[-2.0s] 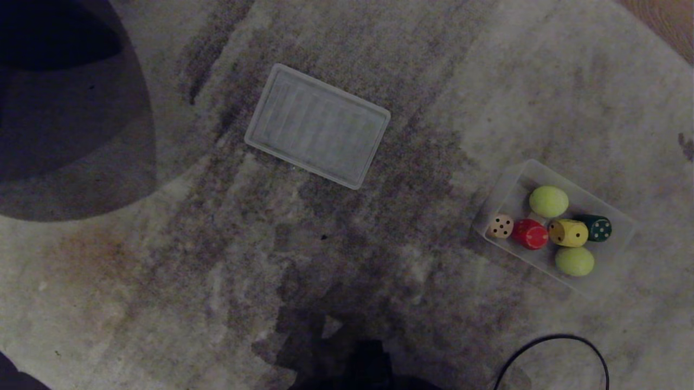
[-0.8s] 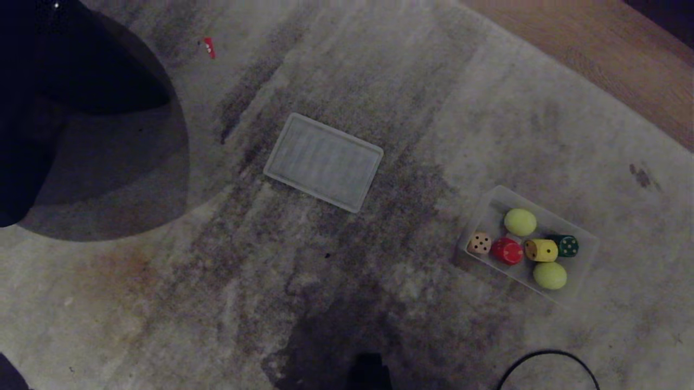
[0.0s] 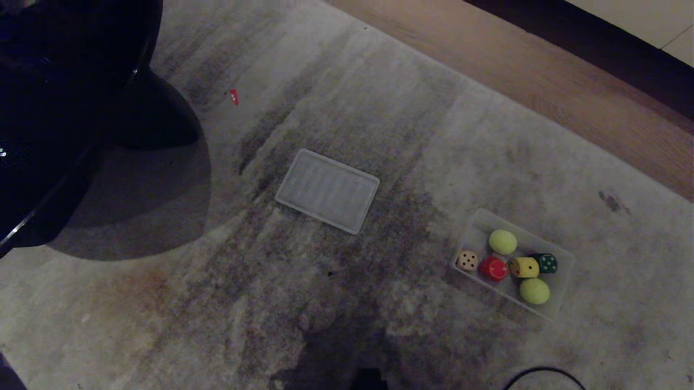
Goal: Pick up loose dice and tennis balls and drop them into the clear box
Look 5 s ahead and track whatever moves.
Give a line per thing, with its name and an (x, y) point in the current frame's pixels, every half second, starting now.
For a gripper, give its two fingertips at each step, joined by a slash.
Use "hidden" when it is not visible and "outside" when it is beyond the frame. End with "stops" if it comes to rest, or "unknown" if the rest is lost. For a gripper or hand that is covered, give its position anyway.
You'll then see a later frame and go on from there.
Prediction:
translucent plastic lid: (327, 191) (330, 207) (331, 223) (331, 235) (357, 236) (385, 236) (388, 238) (390, 254) (394, 272) (413, 277) (454, 286)

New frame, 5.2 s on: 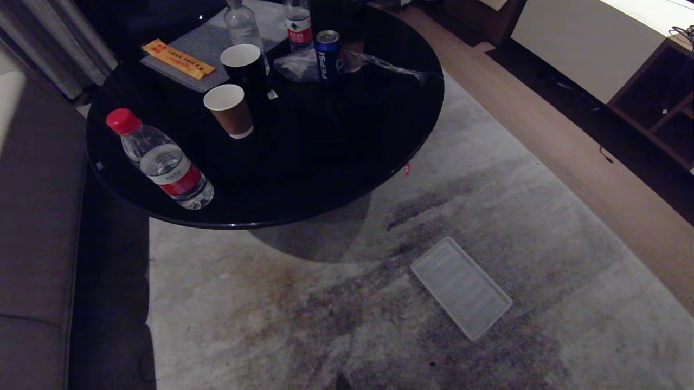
translucent plastic lid: (461, 287) (465, 273) (471, 260) (477, 247) (484, 234) (494, 220) (505, 208) (514, 200) stops

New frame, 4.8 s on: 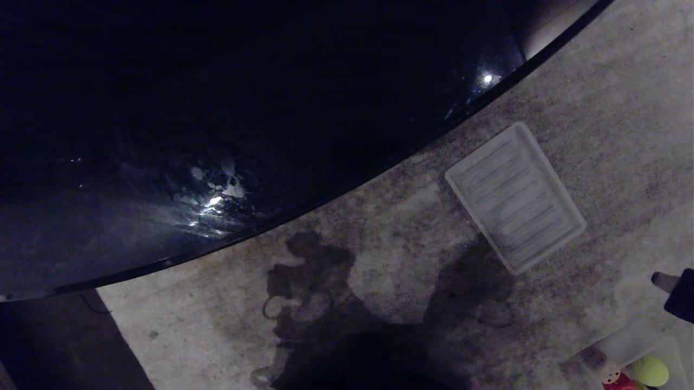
translucent plastic lid: (516, 198) (516, 198) (516, 198) (516, 198) (515, 198) (517, 198) (520, 189) (537, 180) (561, 275) (573, 361) (584, 386)
right gripper: (653, 276)/(655, 281) (610, 255)/(613, 259) (567, 234)/(571, 238) (554, 232)/(557, 240) (546, 234)/(548, 246) (542, 235)/(545, 241) (548, 231)/(551, 235) (586, 229)/(589, 233) (649, 303)/(652, 307) outside outside

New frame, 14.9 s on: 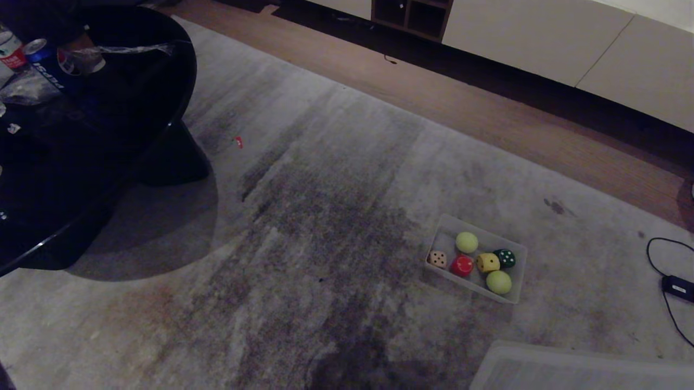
translucent plastic lid: (586, 388) (586, 388) (586, 388) (586, 388) (586, 388) (586, 388) (588, 387) (596, 358) (590, 276) (561, 214) (550, 207)
right gripper: outside outside outside outside outside outside outside outside outside (646, 250)/(647, 254) (621, 236)/(622, 240)

